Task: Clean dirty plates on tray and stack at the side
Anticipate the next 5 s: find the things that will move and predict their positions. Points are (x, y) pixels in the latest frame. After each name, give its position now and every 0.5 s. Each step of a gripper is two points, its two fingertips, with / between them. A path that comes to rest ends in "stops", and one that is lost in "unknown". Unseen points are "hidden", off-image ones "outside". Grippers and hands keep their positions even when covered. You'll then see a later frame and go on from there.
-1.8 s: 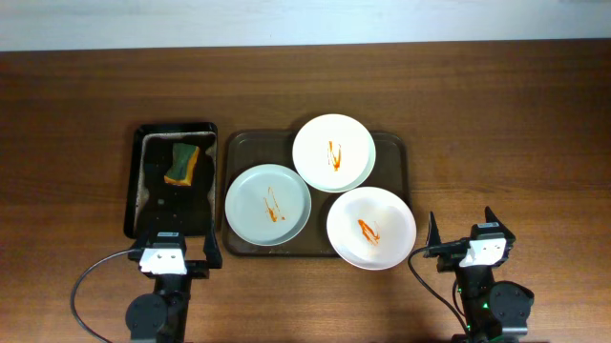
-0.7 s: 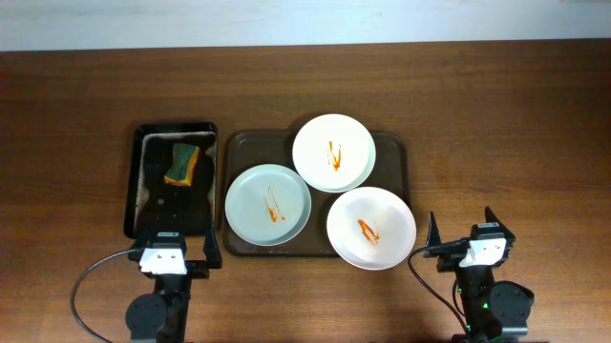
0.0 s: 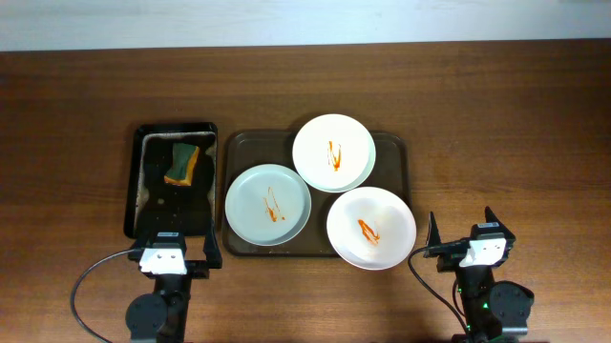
yellow and green sponge: (181, 164) (181, 164) (181, 164) (181, 164) (181, 164) (181, 164) (181, 164) (181, 163) (184, 160) (198, 143) (224, 141)
robot's left gripper: (159, 218)/(210, 219) (158, 220)/(209, 220) (154, 207)/(207, 207) (153, 178)/(206, 178) (160, 166)/(211, 167) (157, 131)/(199, 133) (179, 160)/(199, 162) (187, 165)/(187, 165) (187, 160)/(187, 160) (193, 146)/(193, 146) (234, 136)/(234, 136)
robot's right gripper: (432, 214)/(484, 209) (432, 214)/(484, 209) (435, 212)/(486, 208) (432, 189)/(481, 184) (412, 183)/(456, 178) (396, 171)/(438, 164) (393, 172)/(434, 166) (393, 168)/(434, 162) (383, 142)/(414, 136) (363, 159)/(369, 158) (361, 162)/(375, 162)

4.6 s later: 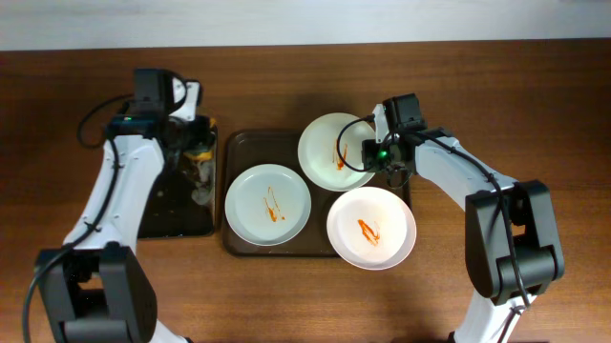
yellow and green sponge: (200, 140) (230, 141) (259, 142) (288, 143) (315, 142) (337, 146) (344, 164) (323, 160) (298, 151) (266, 166) (262, 176)
cream white plate: (339, 152) (341, 151) (344, 151) (343, 153) (336, 158) (330, 162) (330, 162) (330, 163) (329, 161) (336, 157) (366, 146)
robot's left gripper: (201, 136)/(201, 136) (246, 138)/(246, 138) (275, 138)/(275, 138) (279, 134)/(279, 134) (307, 132)/(307, 132) (342, 144)/(342, 144) (349, 156)/(349, 156) (321, 152)/(321, 152) (305, 147)/(305, 147) (269, 164)/(269, 164) (265, 173)/(265, 173)
robot's right gripper: (364, 160)/(371, 159) (361, 158)/(376, 157) (378, 149)/(394, 150) (375, 163)/(375, 163) (368, 165)/(368, 165) (368, 164)/(368, 164) (368, 164)/(368, 164) (368, 166)/(368, 166) (368, 166)/(368, 166) (375, 161)/(376, 161) (410, 139)/(410, 139)

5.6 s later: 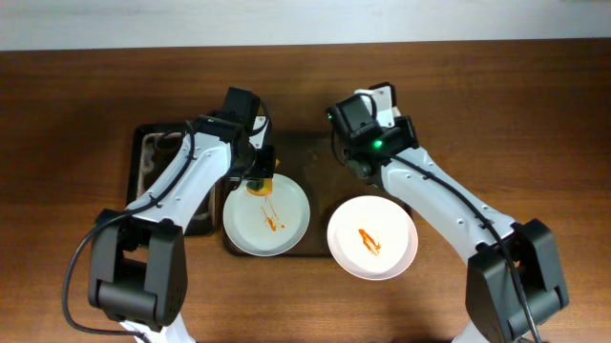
yellow and green sponge: (263, 177) (263, 177) (263, 177) (263, 177) (263, 177) (265, 188) (269, 196) (273, 199) (276, 202) (286, 187) (296, 173)
cream white plate: hidden (387, 131) (393, 133) (495, 152) (488, 172) (485, 180) stops
pale blue plate: (266, 214) (266, 214) (266, 214) (266, 214) (266, 214) (266, 214) (267, 215) (268, 215) (269, 215) (276, 196) (283, 176)
robot's left gripper: (265, 172)/(265, 172) (265, 172)/(265, 172) (265, 172)/(265, 172) (265, 173)/(265, 173) (265, 173)/(265, 173) (265, 178)/(265, 178) (279, 198)/(279, 198) (280, 198)/(280, 198) (280, 198)/(280, 198) (285, 176)/(285, 176) (298, 165)/(298, 165)
robot's right gripper: (404, 127)/(404, 127) (415, 119)/(415, 119) (425, 124)/(426, 124) (537, 170)/(537, 170) (510, 176)/(530, 192) (398, 179)/(417, 180) (317, 183)/(333, 179) (306, 199)/(316, 196) (306, 205)/(306, 205) (325, 170)/(326, 170) (322, 174)/(322, 174)

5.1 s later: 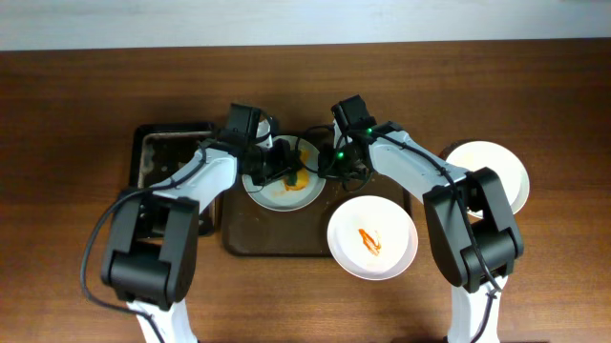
yellow and green sponge: (297, 171) (291, 182) (278, 179) (292, 187) (255, 174) (231, 161) (228, 165) stops
pale blue plate: (284, 173) (285, 175) (285, 175) (285, 175) (285, 174) (287, 173) (314, 158) (326, 149) (316, 155) (329, 135) (327, 130)
robot's left gripper: (300, 167)/(300, 167) (292, 182)/(292, 182) (285, 179)/(285, 179) (304, 182)/(304, 182) (254, 175)/(254, 175) (231, 155)/(231, 155) (228, 158)/(228, 158) stops
robot's right gripper: (322, 174)/(322, 174) (323, 175)/(324, 175) (324, 176)/(324, 176) (324, 176)/(324, 176) (324, 176)/(324, 176) (323, 177)/(324, 177) (353, 149)/(353, 149) (363, 135)/(363, 135) (355, 146)/(355, 146) (368, 123)/(368, 123) (364, 118)/(364, 118)

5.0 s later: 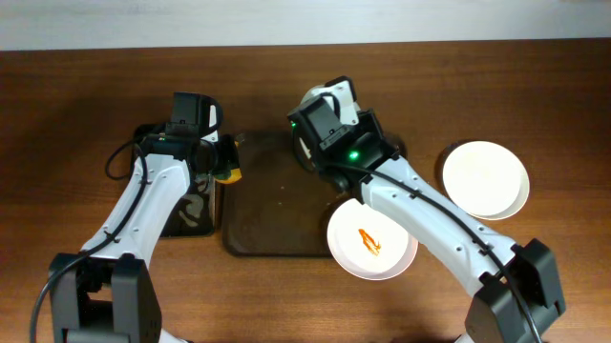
yellow and green sponge: (228, 165) (228, 165) (228, 165) (228, 167) (228, 168) (228, 168) (228, 168) (246, 168) (277, 171) (283, 168) (314, 169)
pale blue plate: (327, 130) hidden hidden (487, 151) (486, 167) (487, 178) stops
pinkish white plate: (372, 237) (372, 237) (372, 237) (372, 237) (372, 237) (369, 234) (357, 222) (321, 192) (311, 182) stops
robot's left gripper: (227, 158)/(227, 158) (227, 159)/(227, 159) (227, 159)/(227, 159) (227, 161)/(227, 161) (227, 161)/(227, 161) (227, 161)/(227, 161) (227, 161)/(227, 161) (243, 162)/(243, 162) (278, 167)/(278, 167) (284, 165)/(284, 165) (320, 164)/(320, 164)
robot's right gripper: (362, 119)/(362, 119) (377, 112)/(377, 112) (393, 116)/(393, 116) (518, 152)/(519, 152) (460, 180)/(485, 192) (405, 246)/(421, 249) (402, 240)/(402, 240) (357, 186)/(357, 186) (349, 187)/(352, 188) stops

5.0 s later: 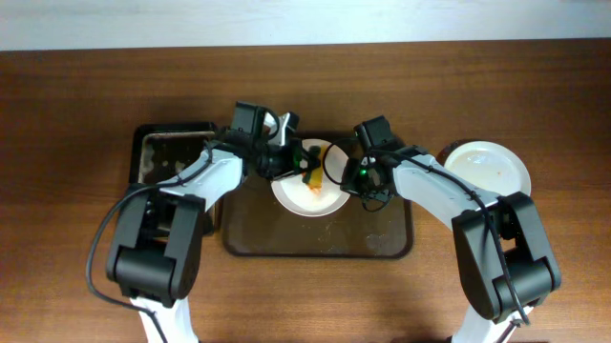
yellow and green sponge: (314, 169) (325, 181) (313, 176) (296, 168) (326, 180) (289, 178) (253, 175) (231, 173) stops
pinkish white plate: (311, 178) (311, 178) (311, 178) (311, 178) (313, 178) (313, 180) (313, 181) (320, 180) (336, 177) (352, 173) (368, 157)
robot's left gripper: (320, 164)/(320, 164) (334, 178)/(334, 178) (300, 174)/(300, 174) (297, 165)/(297, 165) (328, 176)/(328, 176) (287, 165)/(287, 165) (255, 164)/(255, 164) (229, 168)/(229, 168) stops
robot's right gripper: (350, 188)/(351, 188) (351, 189)/(351, 189) (351, 189)/(351, 189) (351, 190)/(351, 190) (351, 190)/(351, 190) (351, 191)/(351, 191) (349, 192)/(350, 192) (363, 178)/(363, 178) (387, 151)/(387, 151) (386, 146)/(386, 146) (386, 133)/(386, 133)

